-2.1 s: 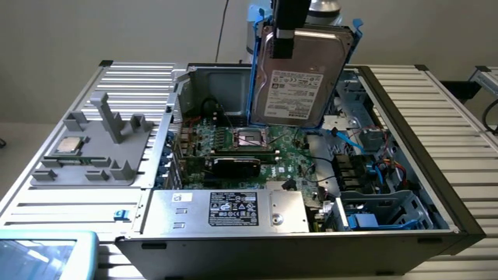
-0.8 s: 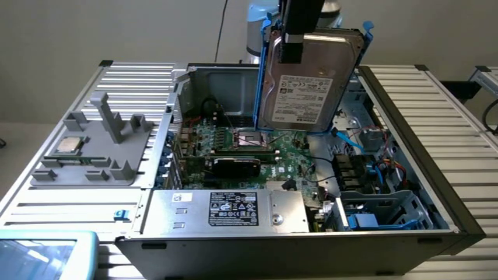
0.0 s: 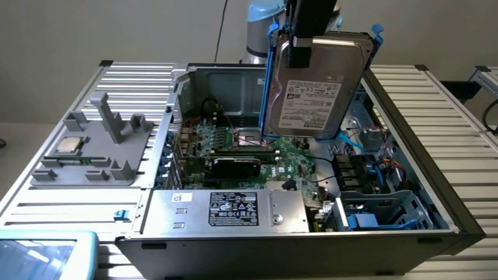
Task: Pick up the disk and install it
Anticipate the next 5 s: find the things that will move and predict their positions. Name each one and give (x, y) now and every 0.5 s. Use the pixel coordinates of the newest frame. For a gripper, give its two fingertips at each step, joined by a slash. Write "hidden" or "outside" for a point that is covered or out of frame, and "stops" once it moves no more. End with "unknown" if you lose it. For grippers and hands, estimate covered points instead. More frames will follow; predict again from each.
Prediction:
hard disk in blue caddy: (314, 86) (329, 92) (342, 98) (352, 105) (363, 111) (373, 117) (384, 124) (397, 131) (411, 137) (425, 145) (431, 150)
gripper: (293, 67)/(290, 54) (312, 72)/(308, 58) (327, 78)/(322, 64) (338, 85)/(332, 70) (347, 91)/(340, 76) (357, 98)/(349, 81) (369, 105)/(359, 88) (384, 112)/(373, 93) (404, 117)/(391, 98) (421, 126)/(407, 105) (438, 136)/(422, 114)

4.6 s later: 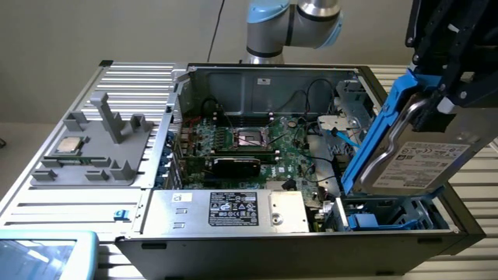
hard disk in blue caddy: (428, 146) (432, 151) (436, 155) (440, 160) (437, 163) (435, 163) (435, 163) (434, 164) (430, 165) stops
gripper: (424, 128)/(410, 107) (441, 137)/(425, 116) (444, 144)/(428, 122) (439, 146)/(424, 124) (431, 148)/(417, 127) (432, 149)/(417, 128) (432, 149)/(418, 128) (432, 149)/(417, 128) (426, 152)/(413, 131) (422, 155)/(409, 134) (423, 155)/(410, 134)

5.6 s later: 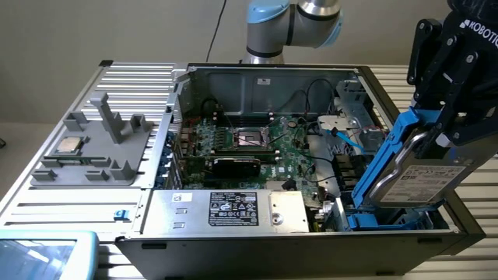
hard disk in blue caddy: (430, 167) (430, 167) (430, 167) (428, 167) (425, 169) (422, 169) (420, 170) (418, 170) (417, 171) stops
gripper: (426, 155)/(412, 134) (426, 154)/(412, 134) (426, 154)/(411, 134) (424, 156)/(410, 135) (420, 158)/(407, 137) (416, 158)/(403, 138) (414, 158)/(402, 139) (412, 160)/(400, 140) (411, 161)/(399, 141) stops

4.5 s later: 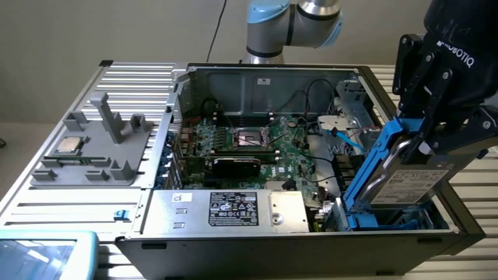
hard disk in blue caddy: (416, 171) (414, 172) (413, 173) (411, 174) (410, 175) (409, 175) (409, 175) (408, 176) (405, 178) (402, 180) (398, 183)
gripper: (410, 161)/(398, 141) (408, 161)/(396, 141) (406, 161)/(394, 141) (404, 163)/(393, 144) (403, 165)/(391, 146) (403, 165)/(391, 146) (403, 165)/(391, 146) (401, 166)/(390, 147) (397, 169)/(386, 150) (394, 172)/(384, 153) (390, 176)/(381, 157)

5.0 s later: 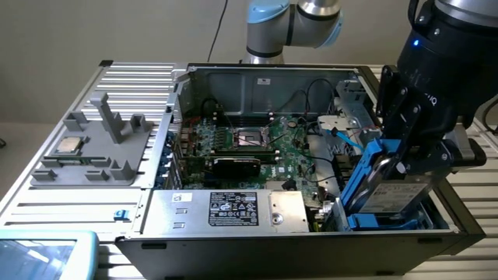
hard disk in blue caddy: (398, 183) (395, 186) (390, 190) (384, 197) (378, 204) (372, 211) (368, 215) stops
gripper: (390, 176)/(381, 157) (387, 181)/(378, 162) (384, 185)/(375, 166) (385, 191)/(372, 164) (385, 191)/(372, 163) (385, 191)/(372, 163) (385, 191)/(372, 163) (385, 191)/(372, 163) stops

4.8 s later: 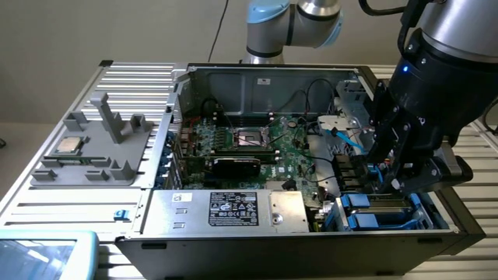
gripper: (387, 191)/(374, 163) (393, 191)/(379, 163) (396, 191)/(383, 163) (395, 191)/(382, 163) (396, 191)/(382, 163) (393, 190)/(380, 162) (403, 189)/(389, 161) (406, 182)/(392, 155) (405, 177)/(392, 151) (415, 177)/(401, 152) (425, 178)/(411, 153)

